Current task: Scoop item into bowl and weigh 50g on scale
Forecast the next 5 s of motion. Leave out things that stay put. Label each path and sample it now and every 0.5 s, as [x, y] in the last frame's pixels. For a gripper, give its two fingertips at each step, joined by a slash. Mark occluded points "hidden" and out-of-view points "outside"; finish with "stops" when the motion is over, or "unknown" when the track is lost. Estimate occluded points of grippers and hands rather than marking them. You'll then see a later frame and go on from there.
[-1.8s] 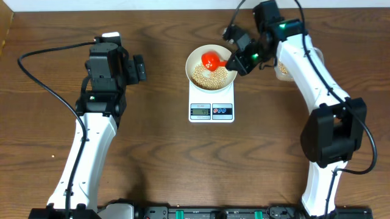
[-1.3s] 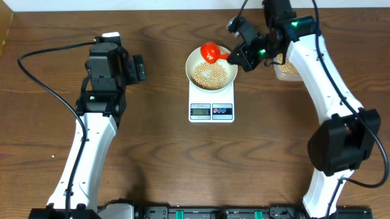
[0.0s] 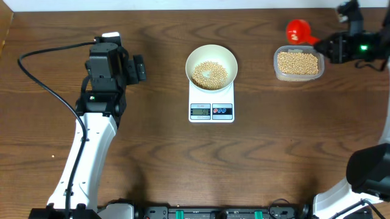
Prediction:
red measuring scoop: [308, 37] [335, 42] [319, 42] [315, 39] [317, 43] [321, 51] [319, 55] [316, 60] [315, 64] [318, 66] [319, 65]
robot's right gripper: [318, 47]/[318, 47] [340, 51]/[340, 51] [320, 50]/[320, 50] [318, 53]/[318, 53] [314, 53]/[314, 53] [317, 60]/[317, 60] [313, 62]/[317, 64] [309, 63]/[327, 73] [313, 63]/[331, 76] [316, 73]/[338, 89] [324, 63]/[347, 81]

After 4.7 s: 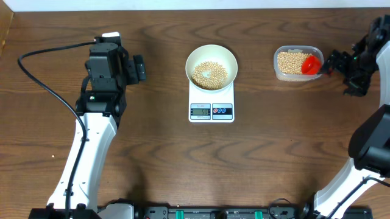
robot's right gripper: [319, 73]/[344, 91] [322, 62]/[344, 81] [317, 78]/[338, 96] [326, 66]/[347, 87] [339, 50]/[370, 65] [338, 69]/[374, 79] [335, 70]/[381, 66] [315, 107]/[359, 102] [300, 117]/[339, 111] [294, 120]/[332, 114] [288, 125]/[322, 118]

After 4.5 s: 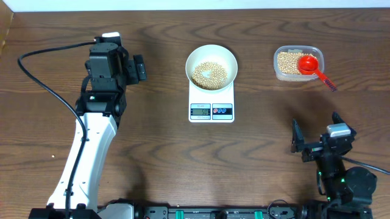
robot's left gripper: [103, 61]/[135, 58] [103, 61]/[135, 58] [103, 61]/[135, 58] [103, 61]/[135, 58] [103, 61]/[135, 58] [103, 62]/[135, 58] [115, 85]/[146, 84] [121, 112]/[153, 113] [126, 124]/[156, 128] [125, 127]/[156, 134] [116, 127]/[148, 131]
robot's right gripper: [294, 120]/[332, 114] [288, 125]/[322, 118] stops

